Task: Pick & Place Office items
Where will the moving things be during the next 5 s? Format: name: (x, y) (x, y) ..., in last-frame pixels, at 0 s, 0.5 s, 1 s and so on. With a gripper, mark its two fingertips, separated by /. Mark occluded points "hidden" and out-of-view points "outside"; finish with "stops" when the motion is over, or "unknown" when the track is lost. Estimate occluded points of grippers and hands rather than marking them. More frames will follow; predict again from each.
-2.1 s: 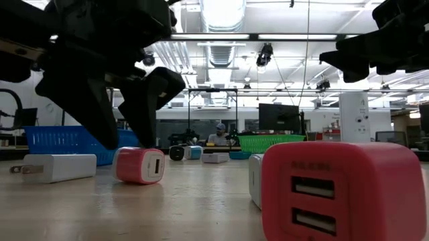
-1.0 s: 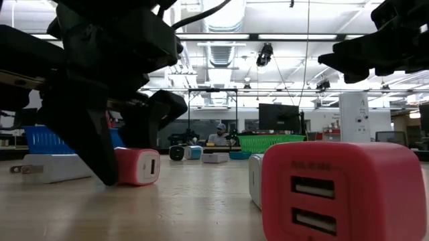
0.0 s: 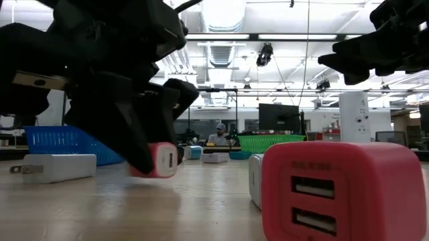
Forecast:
pink charger with white face: (152, 160) (165, 113) (178, 66) (195, 71) (202, 81) (161, 72) (130, 78) (119, 95) (115, 100) (109, 99) (97, 100)
robot's left gripper: (173, 161)/(152, 165) (200, 117)/(178, 117) (197, 56)/(177, 49) (216, 67)/(207, 62) (218, 74)/(215, 71) (172, 61)/(165, 57) (137, 69)/(130, 65) (128, 94)/(122, 92) (124, 102)/(119, 100) (123, 96)/(119, 95) (108, 100)/(102, 100)

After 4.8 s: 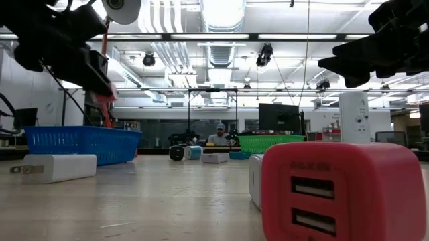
pink charger with white face: (103, 93) (86, 110) (86, 123) (84, 132) hidden hidden hidden hidden hidden hidden hidden
robot's left gripper: (116, 94)/(112, 94) (100, 113)/(93, 113) (98, 126)/(91, 128) (97, 137)/(89, 139) (97, 140)/(89, 142) (96, 140)/(88, 142) (93, 146)/(83, 147) (108, 135)/(95, 136) (140, 87)/(131, 84) (149, 64)/(138, 58) (144, 65)/(132, 59)
robot's right gripper: (331, 53)/(319, 64) (331, 53)/(319, 64) (331, 53)/(319, 64) (331, 52)/(319, 64) (331, 52)/(319, 64) (331, 52)/(319, 64) (331, 52)/(319, 64) (331, 52)/(319, 64) (331, 56)/(319, 68) (332, 62)/(320, 74) (303, 58)/(292, 70)

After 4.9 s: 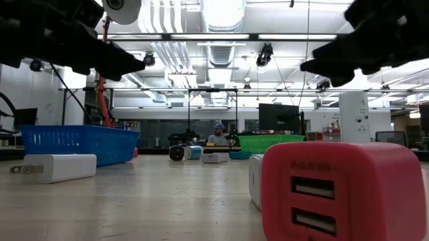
white USB charger: (282, 182) (282, 182) (282, 182) (282, 182) (282, 182) (288, 182) (299, 182) stops
red dual-port USB charger: (343, 197) (343, 197) (343, 197) (343, 197) (343, 197) (306, 196) (244, 194) (232, 194) stops
robot's right gripper: (311, 57)/(301, 69) (283, 79)/(272, 90) (303, 88)/(281, 103) (328, 79)/(300, 104) (348, 95)/(296, 129) (364, 222)/(298, 195) (359, 218)/(297, 194) (354, 216)/(295, 193) (342, 212)/(292, 191) (317, 202)/(292, 189) (320, 205)/(293, 191)

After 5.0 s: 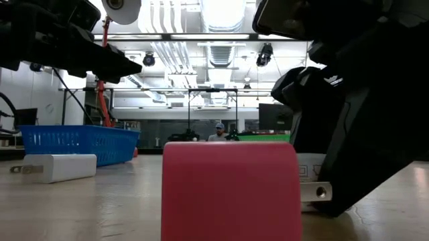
white USB charger: (299, 182) (267, 163) (184, 106) (129, 53) (145, 28) (176, 9) (169, 16) (165, 22) (164, 27) stops
robot's left gripper: (140, 68)/(127, 62) (140, 68)/(127, 62) (140, 66)/(126, 60) (136, 53)/(116, 45) (135, 41)/(115, 33) (129, 14)/(108, 2) (147, 14)/(131, 2) (154, 18)/(140, 7) (162, 30)/(154, 19) (161, 25)/(149, 11) (165, 18)/(147, 0)
robot's right gripper: (320, 205)/(293, 191) (291, 192)/(272, 177) (194, 126)/(197, 119) (126, 63)/(138, 64) (130, 4)/(144, 12) (167, 5)/(174, 16) (155, 18)/(163, 26) (155, 23)/(163, 31) (155, 33)/(163, 40) (154, 31)/(162, 38) (153, 28)/(160, 36)

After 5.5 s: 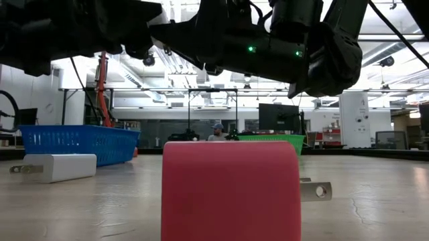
white USB charger: (162, 29) (162, 29) (162, 31) (161, 34) (160, 36) (160, 32) (158, 35) (156, 38) (147, 67) (135, 94) (110, 119)
robot's left gripper: (174, 23)/(160, 9) (173, 21)/(164, 14) (173, 27)/(165, 22) (173, 29)/(165, 23) (173, 31)/(164, 26) (173, 23)/(164, 18) (172, 28)/(162, 23) (170, 31)/(160, 26) (168, 59)/(160, 55) (148, 92)/(143, 92) (124, 122)/(119, 124)
robot's right gripper: (153, 31)/(160, 39) (152, 31)/(159, 39) (151, 34)/(158, 41) (150, 39)/(157, 46) (148, 50)/(155, 56) (132, 79)/(153, 89) (130, 114)/(150, 117) (185, 101)/(196, 108) (235, 109)/(239, 118) (242, 117)/(244, 124) (243, 115)/(243, 122)

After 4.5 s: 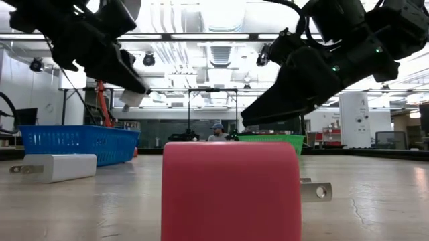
white USB charger: (135, 94) (110, 119) (101, 137) (103, 134) hidden hidden hidden hidden hidden hidden hidden
robot's left gripper: (148, 92)/(143, 92) (124, 122)/(119, 124) (110, 145)/(103, 150) (117, 138)/(110, 144) (124, 125)/(118, 129) (160, 83)/(155, 82) (168, 62)/(163, 59) (159, 63)/(154, 60) (160, 61)/(155, 58) (158, 66)/(153, 63) (158, 67)/(153, 64)
robot's right gripper: (242, 117)/(244, 124) (243, 115)/(243, 122) (241, 112)/(242, 120) (241, 112)/(242, 120) (241, 111)/(242, 120) (239, 112)/(242, 117) (231, 104)/(237, 107) (216, 103)/(227, 101) (215, 106)/(223, 110) (209, 101)/(211, 110) (237, 96)/(219, 116)

